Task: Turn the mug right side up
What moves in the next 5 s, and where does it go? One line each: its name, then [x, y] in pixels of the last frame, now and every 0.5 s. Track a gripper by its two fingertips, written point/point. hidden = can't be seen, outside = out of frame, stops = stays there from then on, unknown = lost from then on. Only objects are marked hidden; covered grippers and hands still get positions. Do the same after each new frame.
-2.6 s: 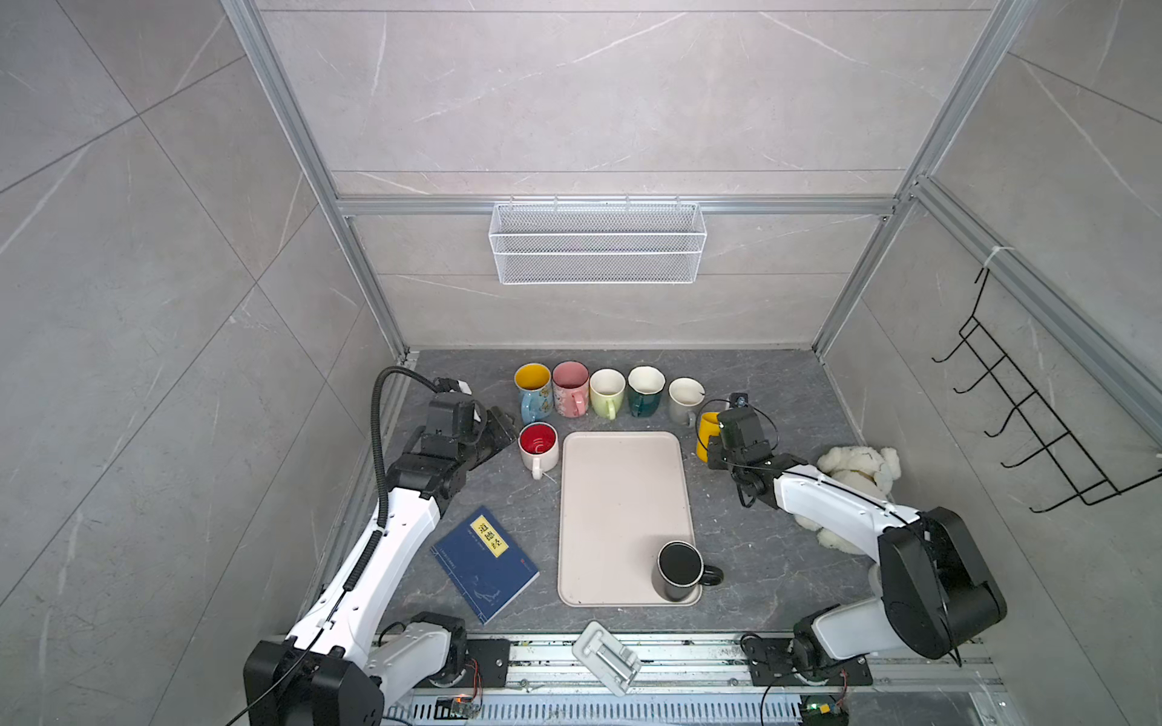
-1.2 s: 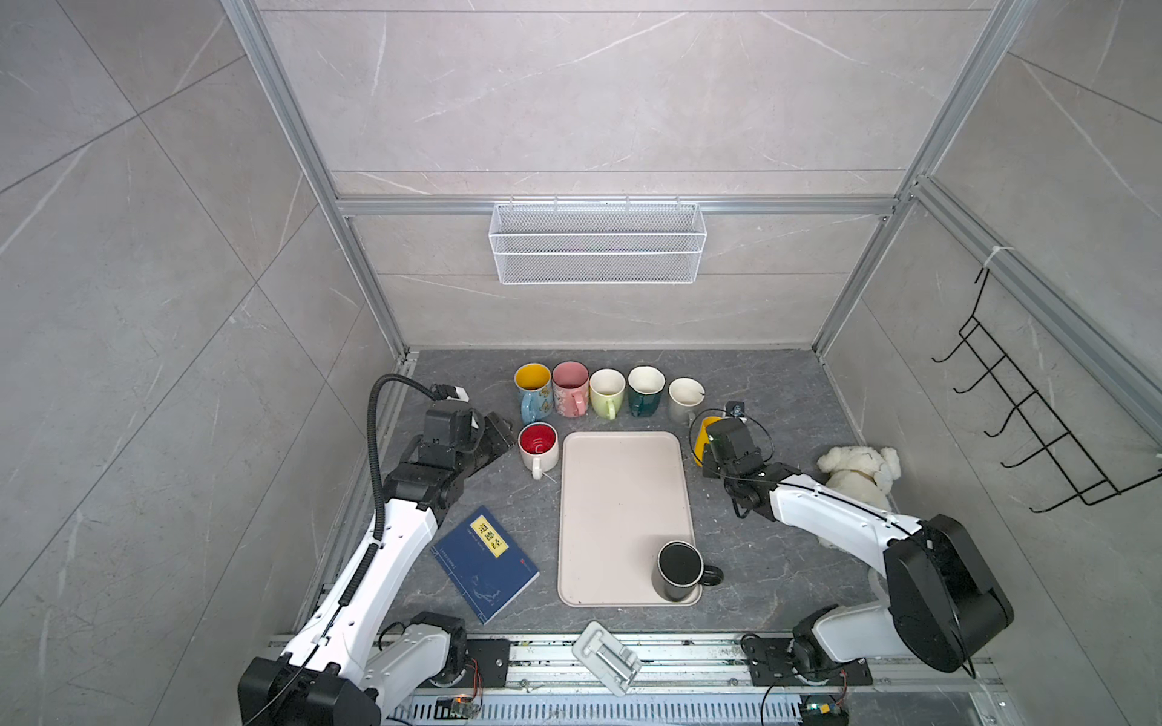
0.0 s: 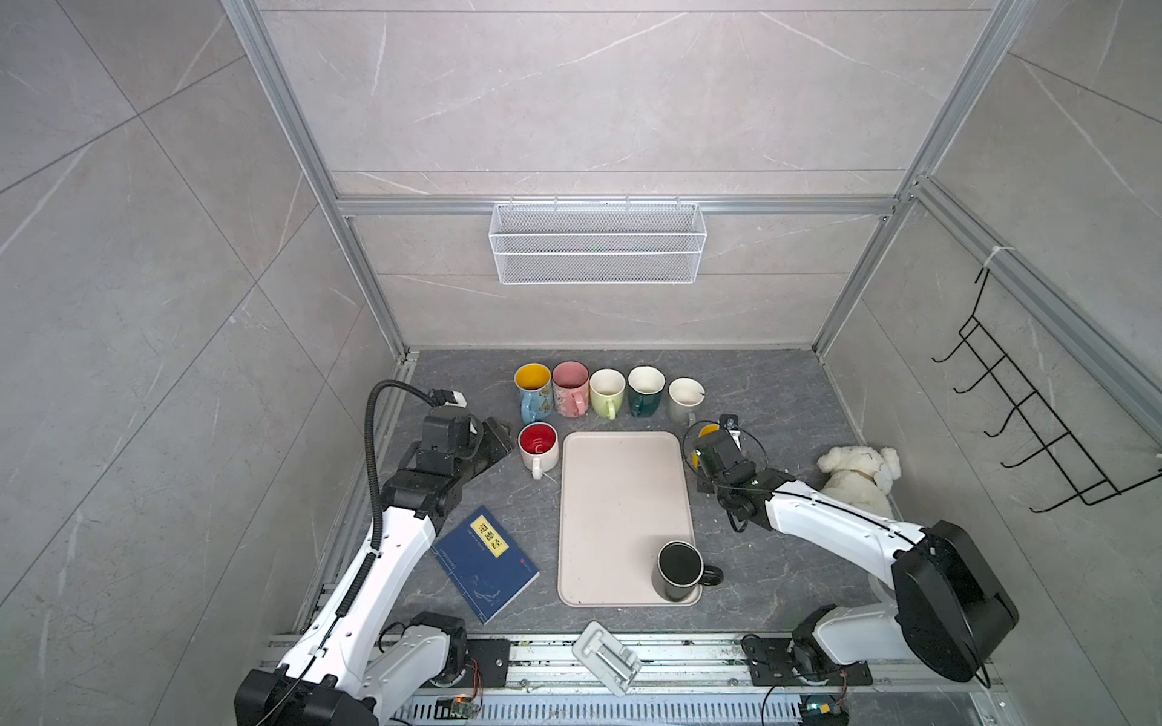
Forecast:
black mug: [679, 572] [679, 572] [679, 572] [679, 572] [679, 572] [679, 572] [678, 570] [675, 568] [672, 566] [669, 544] [662, 522]
robot's left gripper: [492, 441]/[511, 427] [485, 442]/[505, 427] [481, 446]/[501, 432] [480, 451]/[500, 438] [486, 453]/[506, 442] [487, 453]/[507, 443] [488, 454]/[508, 443] [488, 454]/[509, 444] [488, 454]/[508, 444] [488, 454]/[509, 443] [528, 416]/[547, 409]
robot's right gripper: [711, 463]/[727, 465] [710, 435]/[737, 436] [697, 448]/[729, 450] [704, 495]/[729, 515] [711, 556]/[733, 588] [710, 558]/[725, 589] [703, 551]/[716, 581] [698, 546]/[708, 571] [691, 550]/[698, 565] [689, 540]/[693, 548] [659, 491]/[664, 493]

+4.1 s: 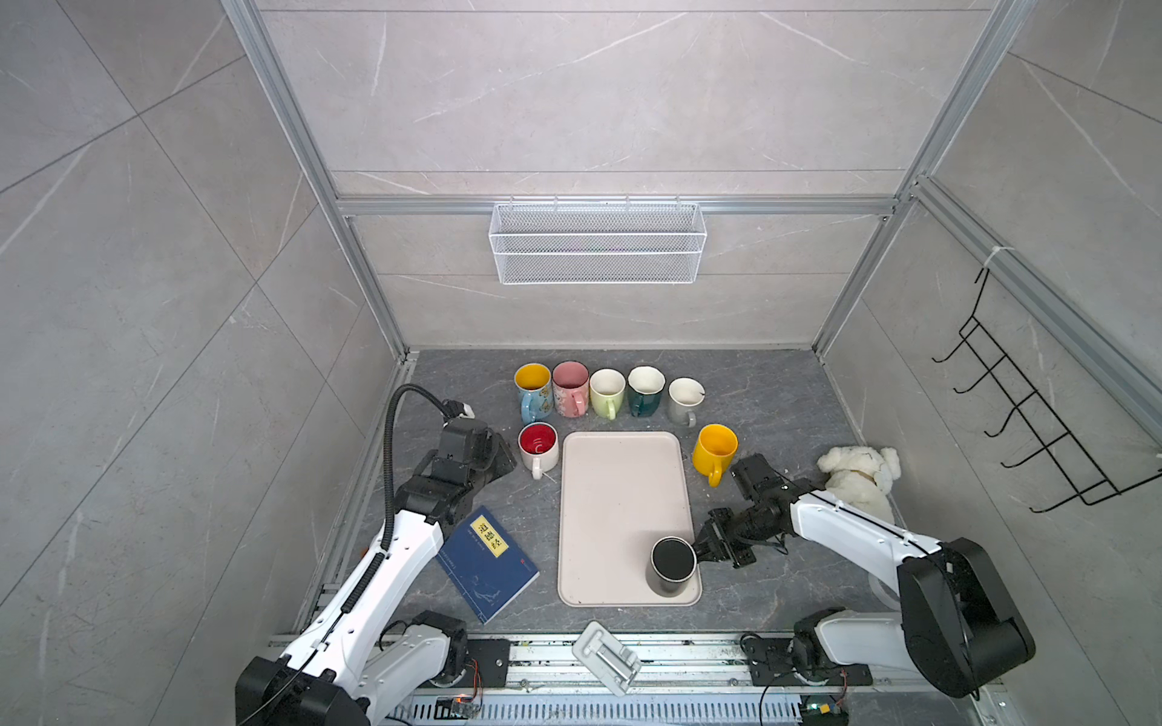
black mug: [672, 566] [668, 539] [660, 518] [650, 486] [646, 458] [646, 440] [645, 424] [642, 408] stops
robot's left gripper: [488, 454]/[508, 444] [489, 450]/[510, 439] [546, 407]/[565, 401] [598, 415]/[616, 411] [623, 426]/[638, 418] [625, 423]/[640, 414] [615, 414]/[633, 406] [607, 419]/[626, 412] [612, 421]/[627, 414] [622, 416]/[629, 413] [624, 420]/[630, 417]
robot's right gripper: [690, 551]/[695, 562] [687, 527]/[691, 534] [654, 494]/[660, 495] [638, 470]/[644, 464] [630, 449]/[636, 442] [628, 444]/[634, 437] [628, 436]/[634, 429] [617, 427]/[621, 422] stops

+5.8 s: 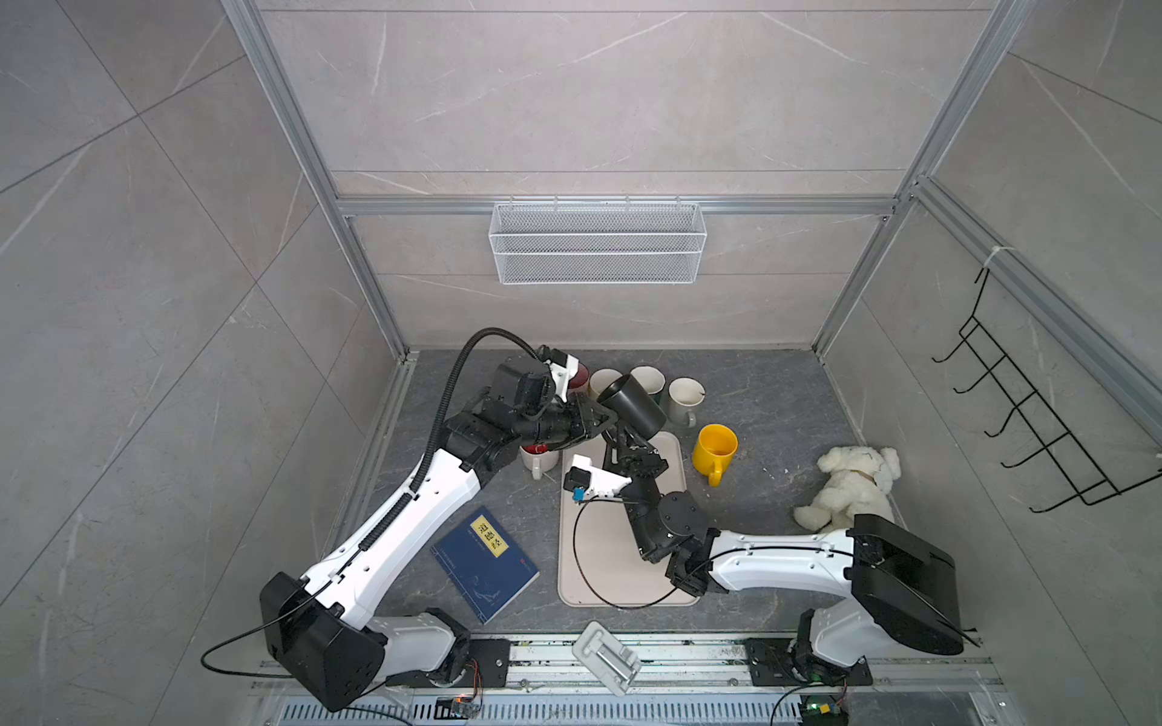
black mug: [630, 405] [626, 403] [630, 403] [632, 401] [617, 405] [583, 413] [534, 425] [502, 433] stops
robot's left gripper: [609, 420]/[615, 417] [605, 420]/[611, 416] [610, 424]/[618, 419] [614, 421]/[618, 418] [601, 425]/[607, 423] [552, 408]/[558, 404] [502, 426]/[510, 424] [492, 448]/[499, 446] stops
robot's right gripper: [613, 429]/[621, 420] [612, 426]/[616, 421] [613, 425]/[617, 421] [614, 425]/[620, 419] [613, 435]/[628, 419] [650, 442]/[675, 421] [657, 452]/[687, 430] [663, 454]/[697, 432] stops

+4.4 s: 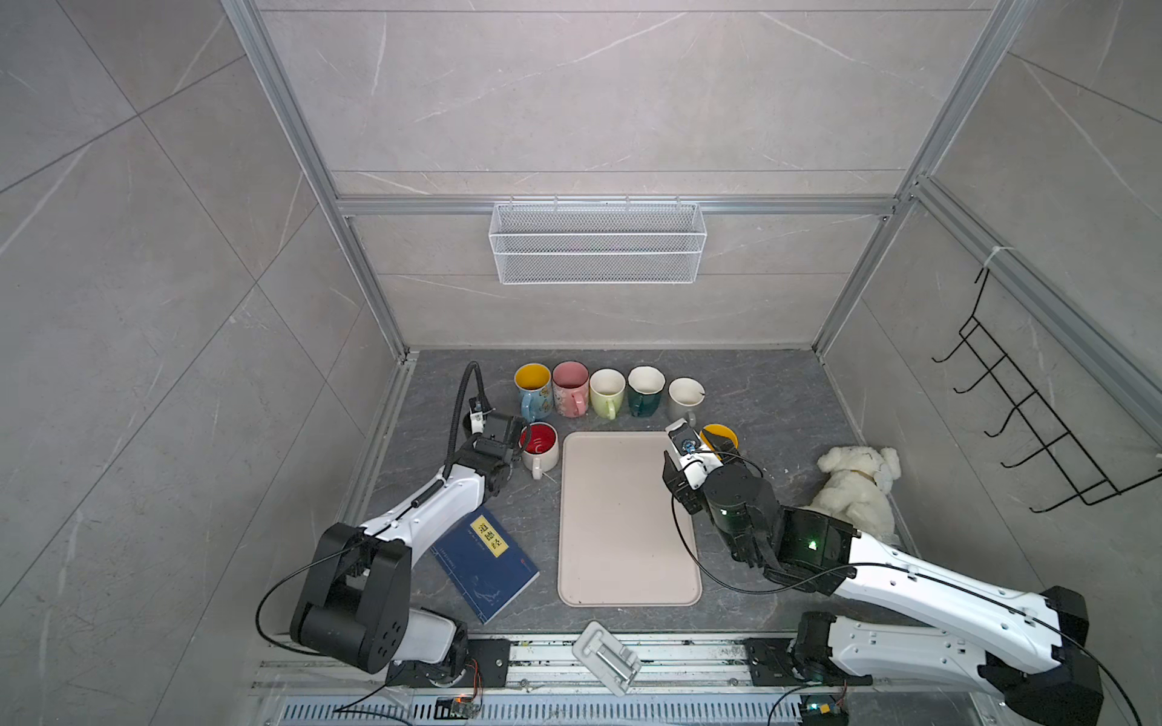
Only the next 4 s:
robot's left gripper: [485, 449]/[492, 447] [493, 450]/[500, 448] [487, 461]/[503, 456] [462, 449]/[506, 435] [444, 436]/[492, 430] [435, 466]/[481, 461] stops
robot's right gripper: [667, 452]/[702, 431] [668, 452]/[704, 431] [667, 453]/[704, 432] [683, 425]/[735, 408] [732, 409]/[780, 412] [741, 433]/[785, 439] [734, 448]/[777, 450] stops

